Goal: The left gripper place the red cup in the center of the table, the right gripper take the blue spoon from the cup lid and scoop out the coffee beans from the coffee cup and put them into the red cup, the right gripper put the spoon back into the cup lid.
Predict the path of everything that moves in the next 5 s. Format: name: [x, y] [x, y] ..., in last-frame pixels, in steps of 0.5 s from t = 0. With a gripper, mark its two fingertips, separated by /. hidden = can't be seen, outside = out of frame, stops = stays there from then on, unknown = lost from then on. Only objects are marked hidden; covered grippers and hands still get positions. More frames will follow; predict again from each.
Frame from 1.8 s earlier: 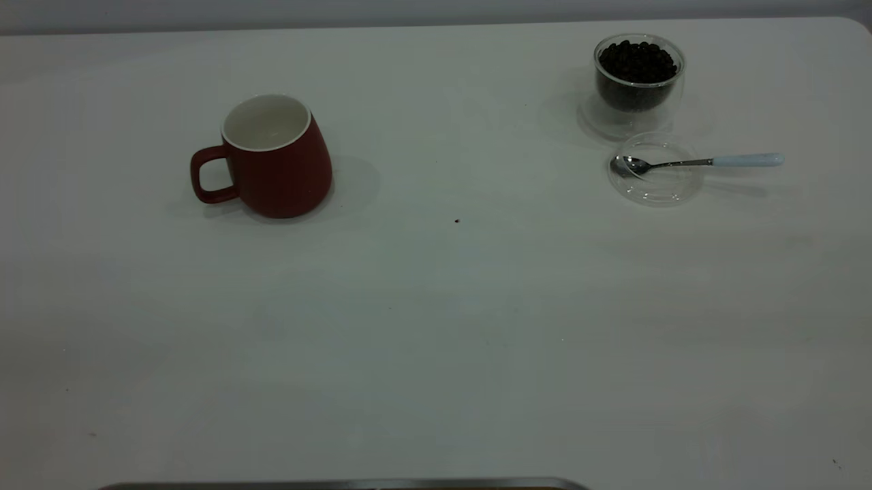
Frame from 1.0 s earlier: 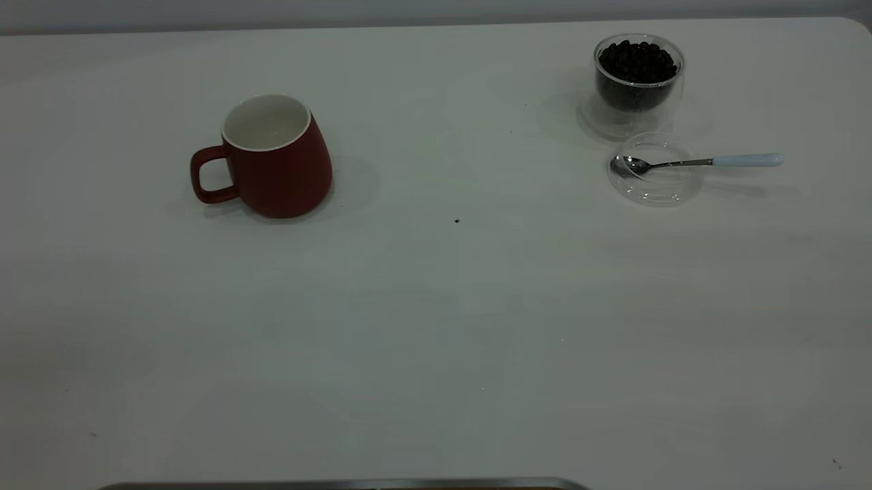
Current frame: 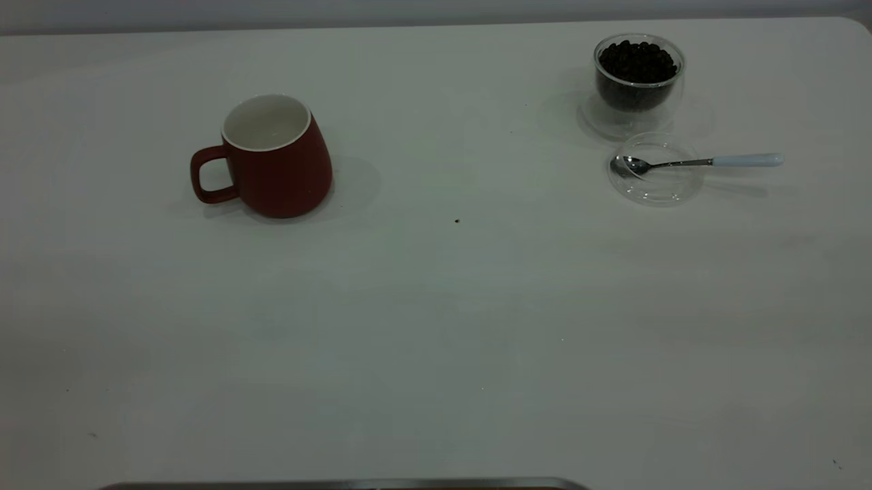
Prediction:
red cup: [268, 157] [268, 157] [268, 157] [268, 157] [268, 157] [268, 157] [268, 157] [268, 157] [278, 161] [315, 160] [354, 157]
robot's left gripper: outside outside outside outside/[21, 13] [63, 61]/[110, 83] [120, 93]/[139, 127] [205, 113]/[186, 152] [209, 119]/[194, 158] [222, 136]/[207, 174] [270, 150]/[257, 188] [316, 138]/[307, 180]

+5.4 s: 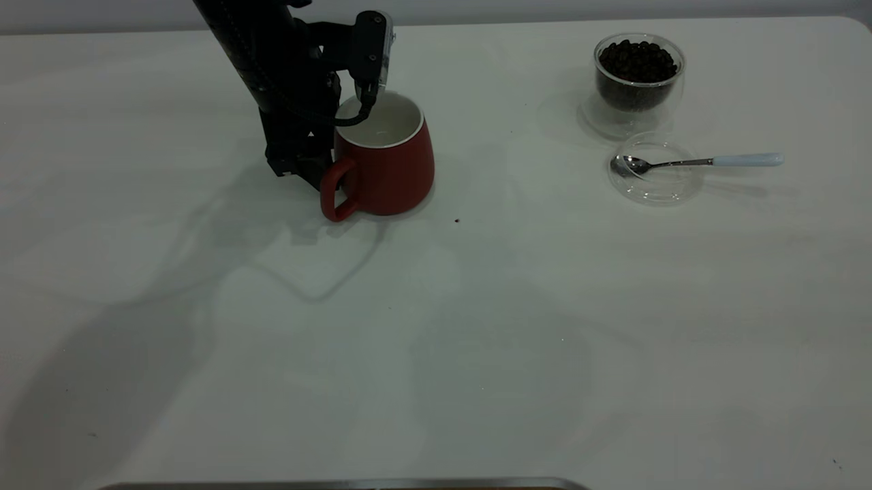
robot's left gripper: [334, 145]/[327, 186] [219, 93]/[223, 132] outside outside outside outside outside outside stops

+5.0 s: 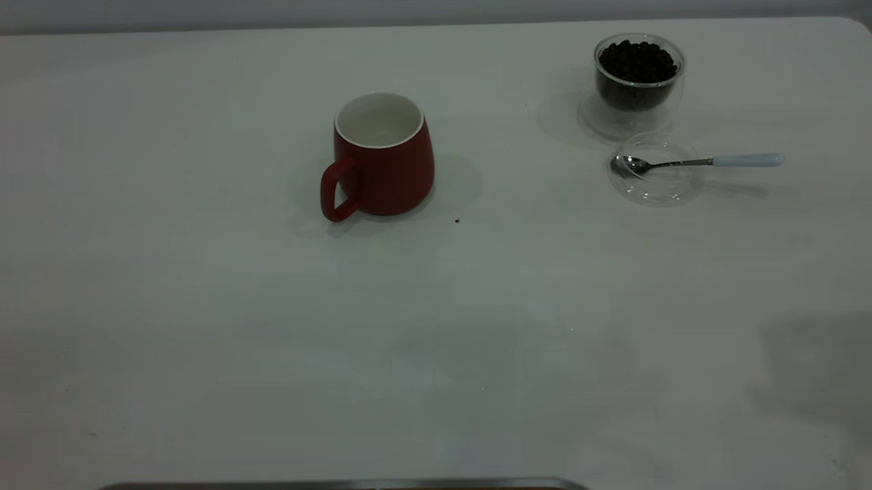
blue-handled spoon: [696, 163] [696, 163] [696, 163] [696, 163] [696, 163] [696, 163] [696, 163] [696, 162] [694, 157] [712, 152] [739, 47]
robot's right gripper: outside [746, 77]/[808, 100] [815, 77]/[859, 112] [766, 137]/[800, 172] [742, 131]/[769, 170] [729, 148]/[752, 188] [729, 143]/[751, 182] [733, 150]/[747, 175] [732, 153]/[738, 165] [751, 138]/[756, 146] [796, 33]/[801, 40]

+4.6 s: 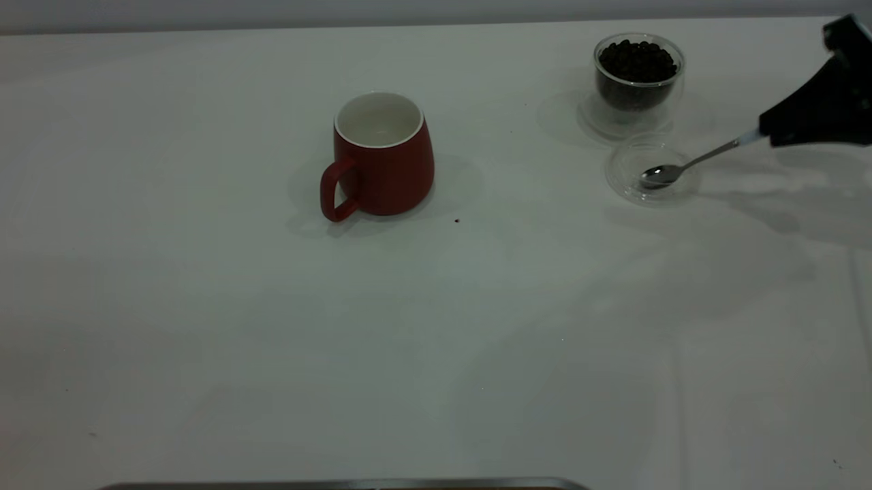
blue-handled spoon: [721, 151] [741, 25] [714, 7] [710, 41] [710, 46] [711, 50] [712, 46] [713, 36] [714, 25] stops
robot's right gripper: [763, 131]/[768, 138] [799, 1]/[805, 8] outside [746, 25]/[751, 31] [735, 40]/[740, 47] [738, 39]/[743, 46] [754, 28]/[758, 35] [763, 18]/[767, 27] [760, 6]/[763, 15] [760, 5]/[763, 14] [747, 14]/[750, 23]

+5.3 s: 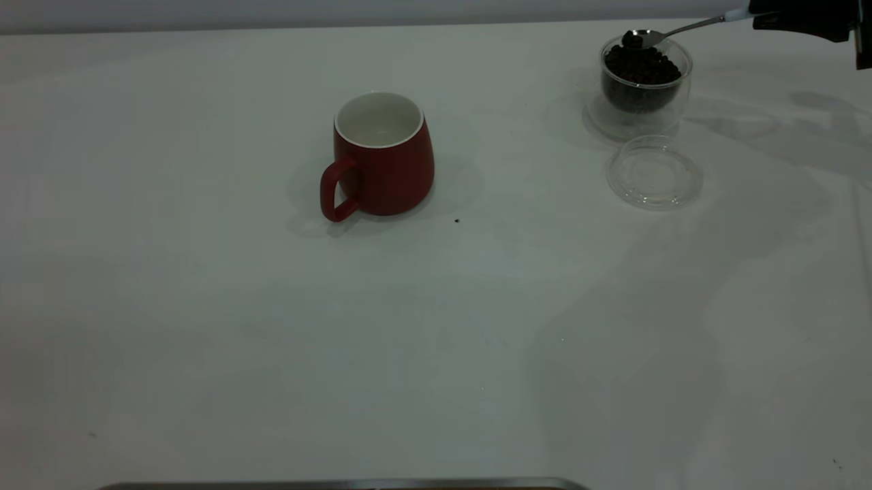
blue-handled spoon: [707, 22] [685, 11] [597, 14] [538, 29] [479, 45] [449, 67] [438, 76] [443, 43] [488, 18] [646, 66] [693, 118]
robot's right gripper: [755, 10]/[756, 19] outside/[748, 8] outside/[651, 8] outside/[592, 6] [531, 15]/[535, 24] [485, 49]/[490, 57] [475, 65]/[480, 69] [479, 18]/[485, 20] outside [699, 30]/[707, 35] [743, 88]/[748, 95]

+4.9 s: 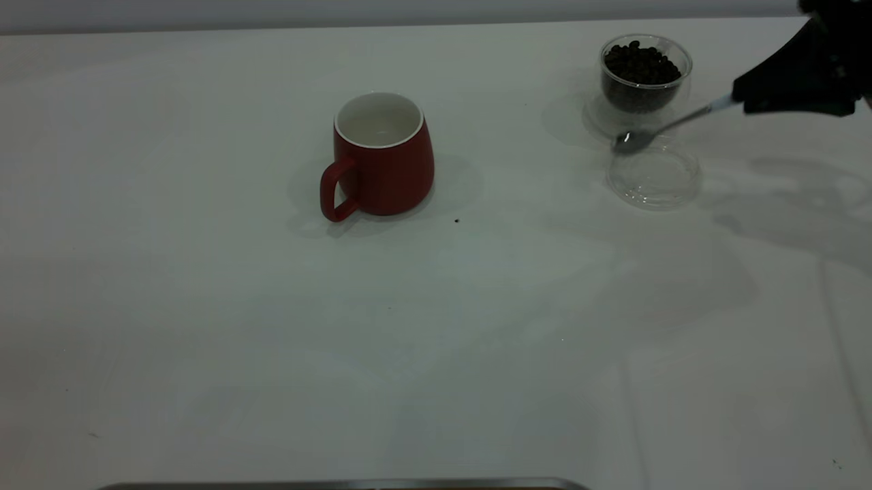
blue-handled spoon: [692, 116] [698, 130] [704, 144] [690, 160] [680, 171] stops
robot's right gripper: [734, 101]/[740, 108] [753, 132]/[758, 140] [740, 140]/[744, 148] [724, 158]/[728, 166] [718, 173]/[731, 198] [712, 171]/[734, 205] [753, 144]/[791, 171] outside outside outside outside

